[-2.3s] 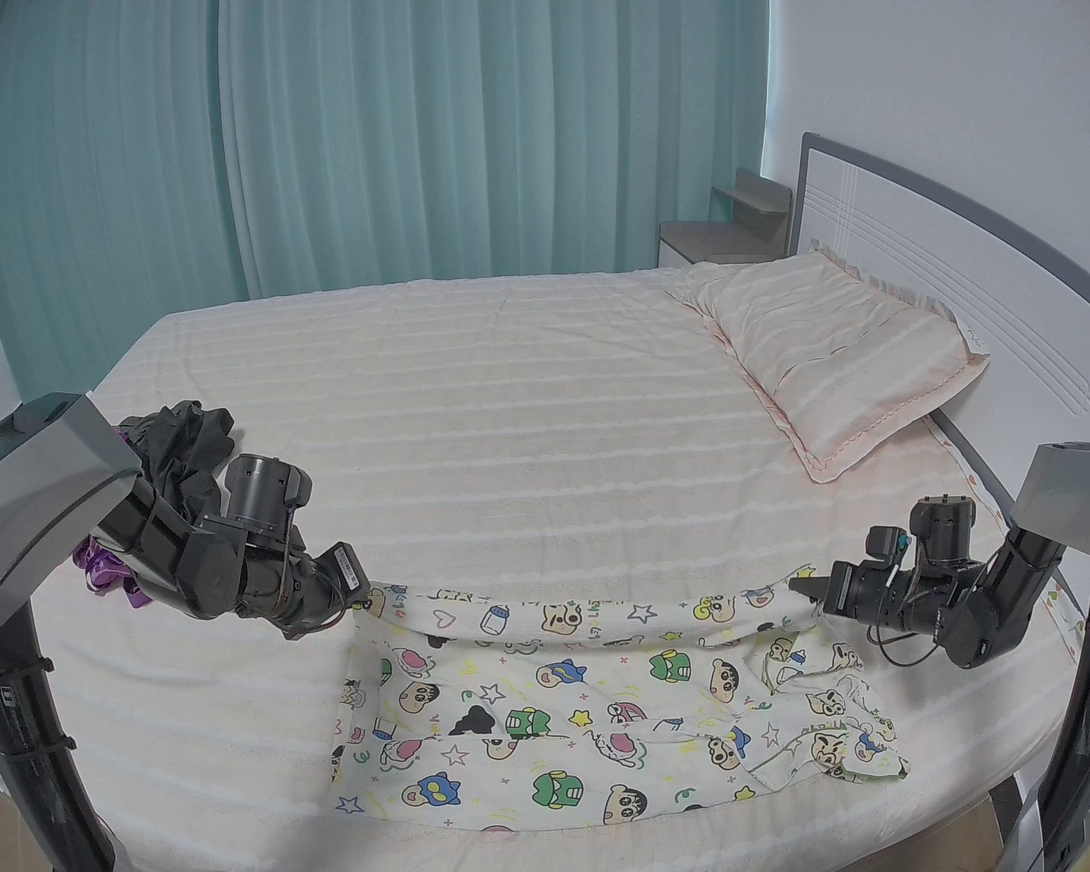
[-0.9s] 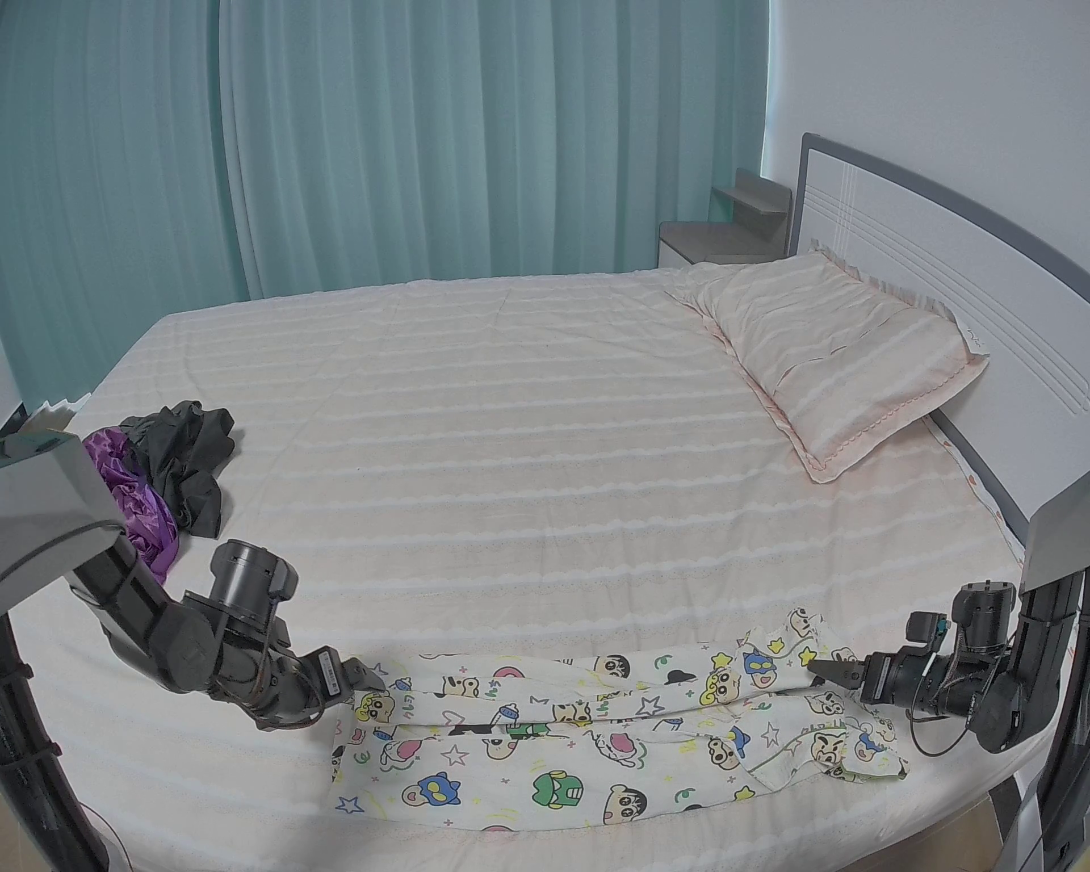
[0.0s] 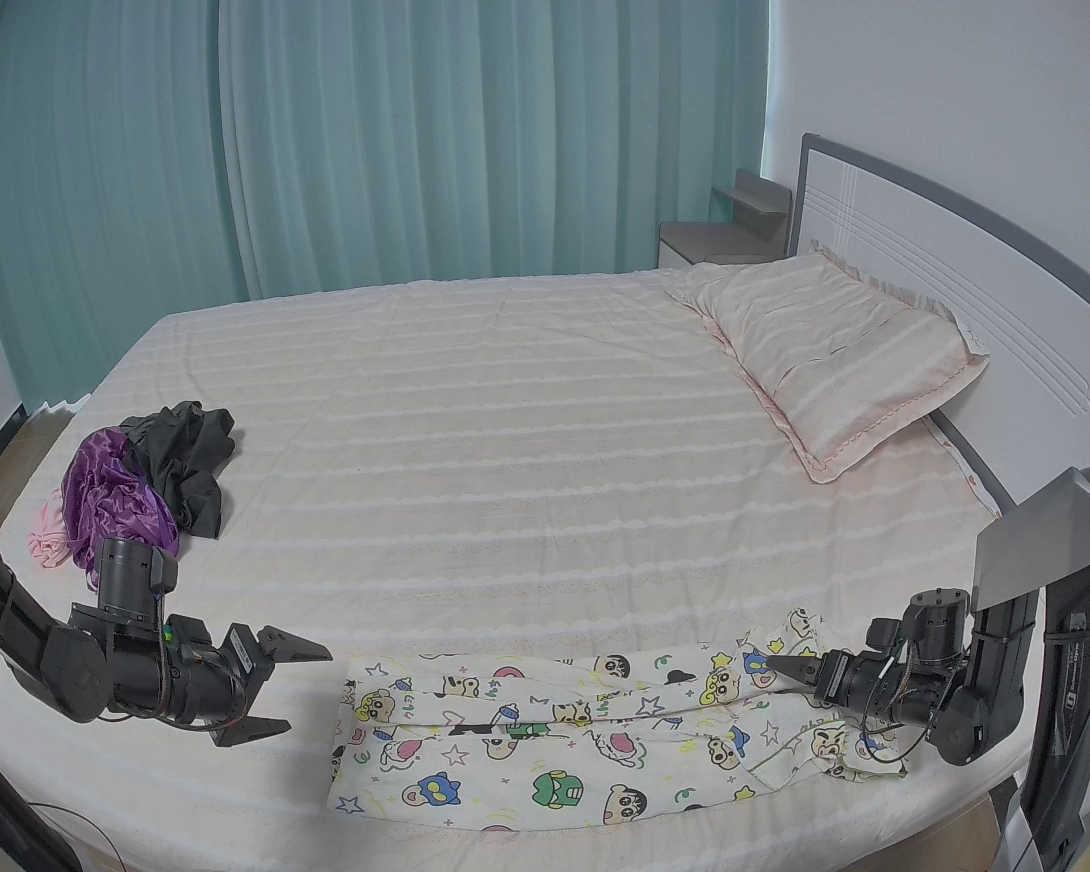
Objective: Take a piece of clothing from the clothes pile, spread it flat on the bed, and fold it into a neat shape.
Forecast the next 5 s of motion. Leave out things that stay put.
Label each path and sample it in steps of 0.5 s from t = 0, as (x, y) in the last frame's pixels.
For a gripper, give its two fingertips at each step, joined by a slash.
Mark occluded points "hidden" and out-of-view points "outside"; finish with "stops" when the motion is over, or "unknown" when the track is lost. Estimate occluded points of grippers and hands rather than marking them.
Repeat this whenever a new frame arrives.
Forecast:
white cartoon-print garment: (610, 732) (610, 732) (610, 734) (610, 734) (610, 734) (610, 734) (610, 733) (614, 730) (637, 718) (661, 707) (675, 702)
robot's left gripper: (288, 723)/(328, 657) (292, 734)/(331, 669) (298, 748)/(340, 686) (301, 752)/(343, 690) (303, 751)/(345, 690) (303, 752)/(345, 691) (303, 752)/(345, 691) (303, 752)/(345, 690) (308, 741)/(347, 676) (306, 739)/(344, 673) (350, 690)/(398, 626)
robot's right gripper: (771, 659)/(817, 676) (808, 662)/(810, 663) (807, 661)/(844, 677) (788, 601)/(837, 621) (746, 587)/(796, 614) (786, 610)/(833, 641) (764, 588)/(817, 617) (748, 609)/(804, 641) (744, 614)/(801, 645) (745, 612)/(802, 643) (747, 606)/(804, 637)

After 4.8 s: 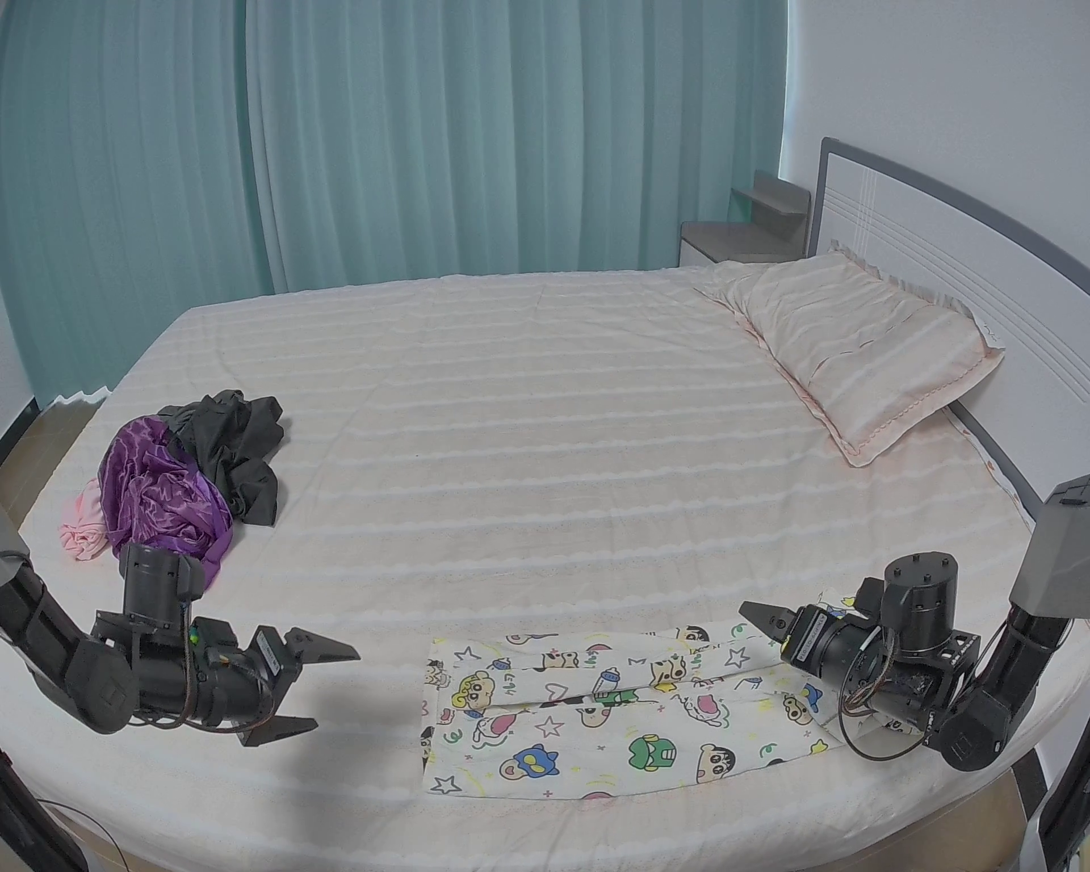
robot's left gripper: (317, 722)/(358, 657) (423, 688)/(489, 637) (451, 698)/(527, 667) (465, 687)/(523, 666) (482, 670)/(485, 669) (472, 638)/(475, 636) (471, 625)/(474, 624) (470, 621)/(473, 619) (462, 567)/(465, 565) (457, 536)/(460, 535) (448, 558)/(451, 557)
robot's right gripper: (747, 607)/(804, 638) (748, 604)/(804, 635) (749, 601)/(805, 632) (749, 600)/(805, 632) (776, 585)/(831, 617) (867, 605)/(915, 641) (847, 626)/(894, 661) (866, 642)/(868, 644) (874, 626)/(876, 628) (871, 605)/(874, 607) (873, 593)/(875, 595)

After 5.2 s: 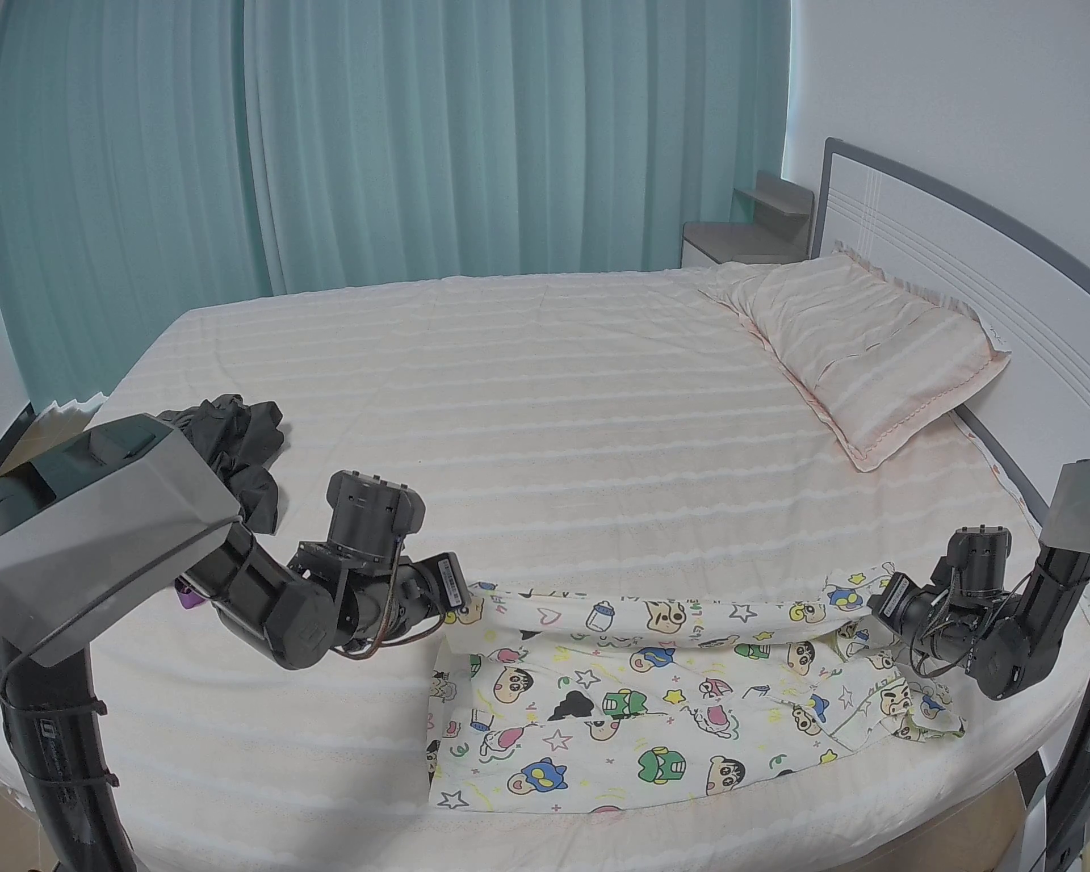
robot's left gripper: (440, 586)/(443, 585) (437, 651)/(440, 650) (442, 703)/(450, 702) (392, 712)/(474, 703) (397, 707)/(473, 671) (391, 717)/(467, 690) (420, 719)/(500, 709) (438, 725)/(521, 723) (426, 734)/(509, 736) (426, 731)/(510, 733) (471, 729)/(477, 728)
robot's right gripper: (875, 601)/(878, 603) (879, 632)/(881, 634) (877, 663)/(880, 664) (868, 639)/(913, 672) (907, 598)/(943, 644) stops

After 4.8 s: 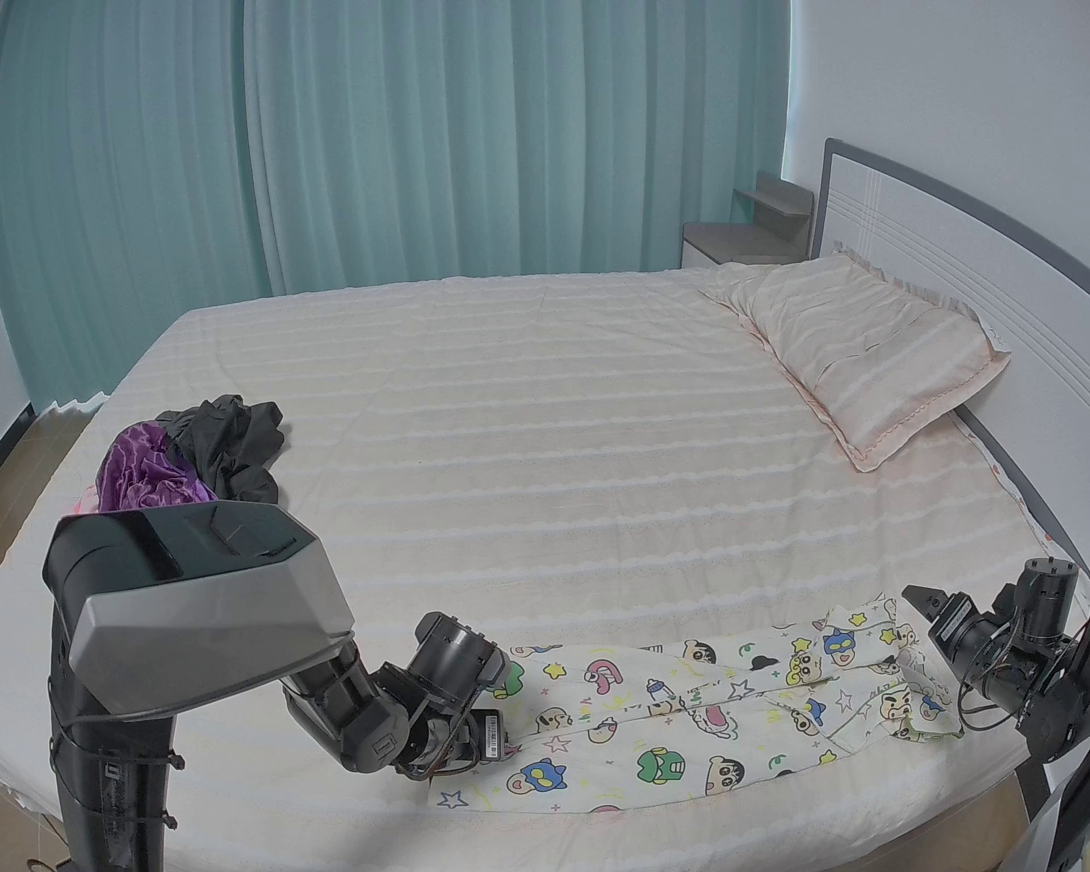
white cartoon-print garment: (676, 712) (673, 710) (631, 710) (559, 710) (475, 705) (449, 702) (520, 700) (566, 700) (576, 700) (576, 690) (576, 680)
robot's left gripper: (441, 732)/(499, 734) (466, 725)/(471, 725) (410, 705)/(415, 704) (309, 675)/(314, 673) (193, 643)/(196, 641) (206, 610)/(210, 608) (422, 586)/(428, 584) (568, 568)/(575, 566) (590, 583)/(657, 556) (539, 594)/(642, 543) (434, 702)/(535, 645)

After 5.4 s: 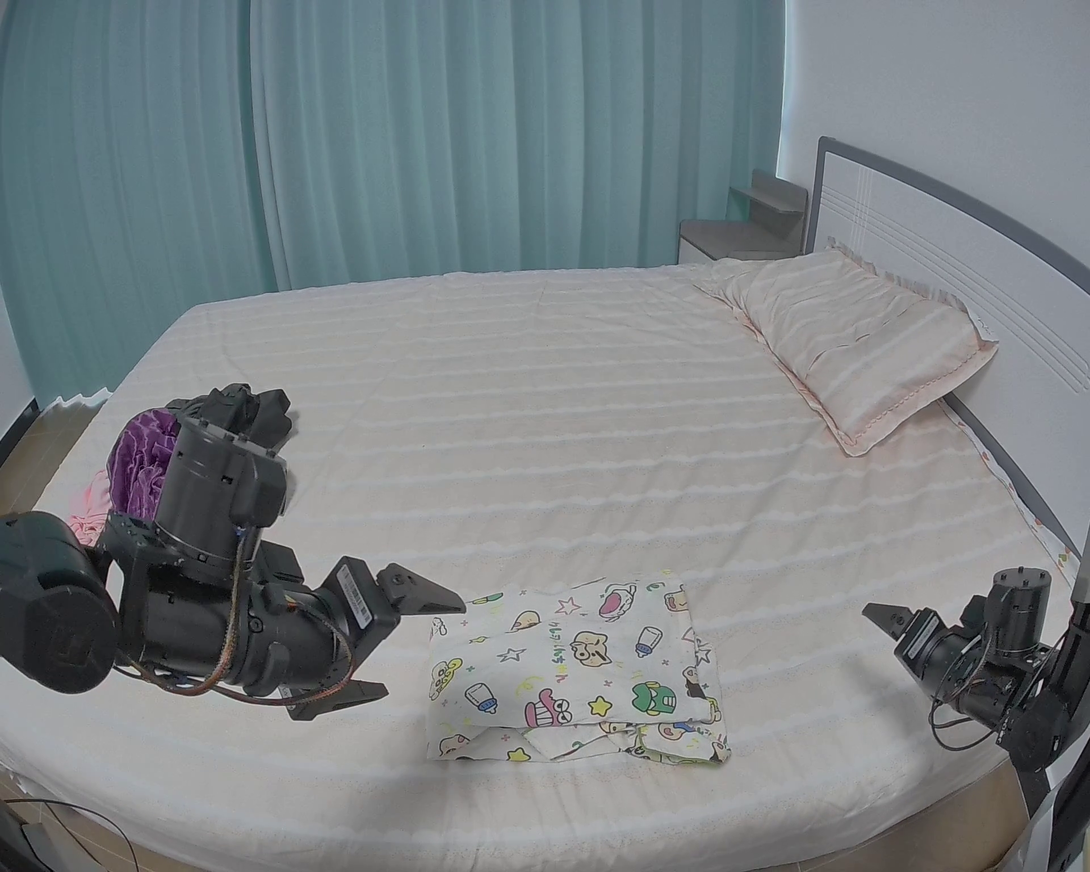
white cartoon-print garment: (576, 673) (608, 676) (639, 680) (652, 681) (652, 681) (652, 681) (656, 681) (664, 681) stops
robot's left gripper: (383, 685)/(457, 606) (353, 693)/(411, 608) (354, 704)/(412, 621) (356, 709)/(415, 626) stops
robot's right gripper: (867, 611)/(905, 657) (777, 645)/(822, 677) (758, 669)/(808, 690) (748, 702)/(801, 720) (744, 691)/(796, 709) (758, 702)/(775, 707) (787, 707)/(790, 707) (805, 717)/(807, 718) (813, 740)/(816, 740) (784, 717)/(841, 720) (765, 615)/(821, 629)

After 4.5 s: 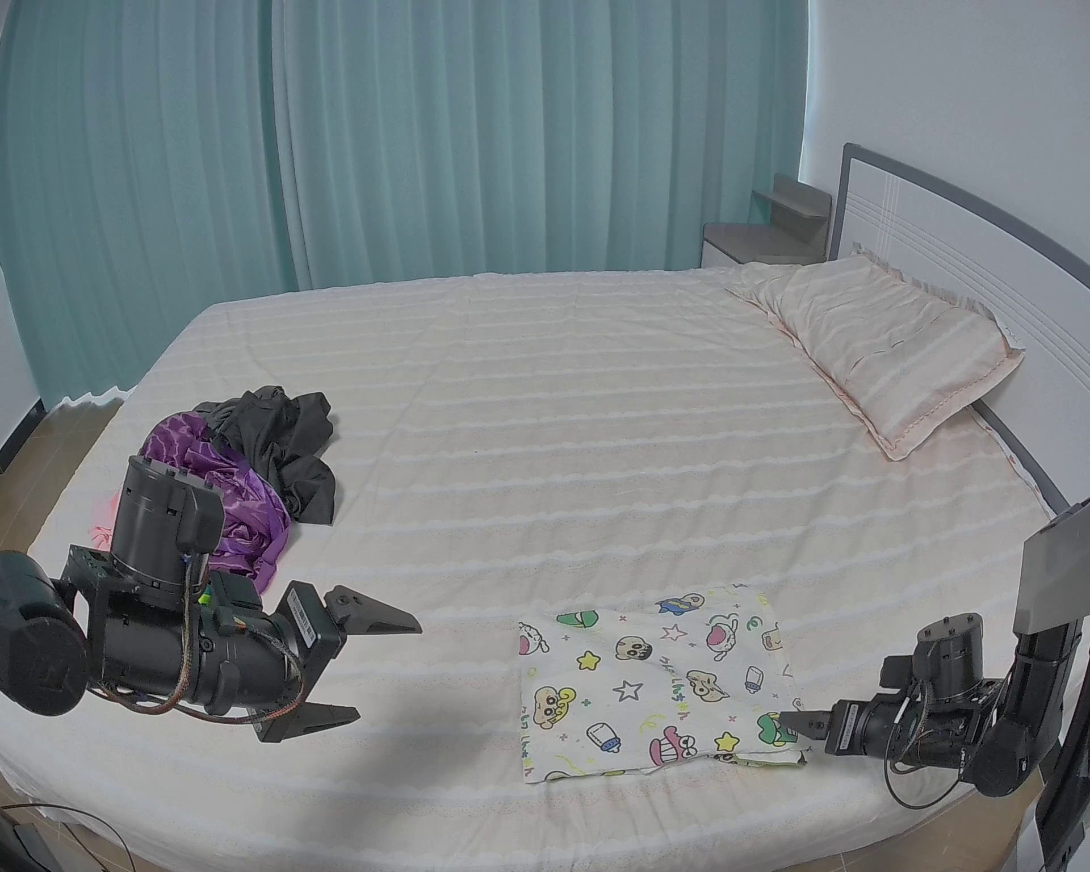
robot's left gripper: (358, 712)/(417, 629) (359, 713)/(419, 630) (367, 725)/(429, 645) stops
robot's right gripper: (784, 717)/(841, 720) (765, 615)/(821, 629) (733, 595)/(783, 612) (720, 601)/(767, 617) (771, 599)/(773, 600) (782, 599)/(787, 601) (781, 604)/(830, 627) (780, 684)/(829, 704) (765, 724)/(812, 740) (800, 732)/(803, 733) (803, 743)/(821, 745)

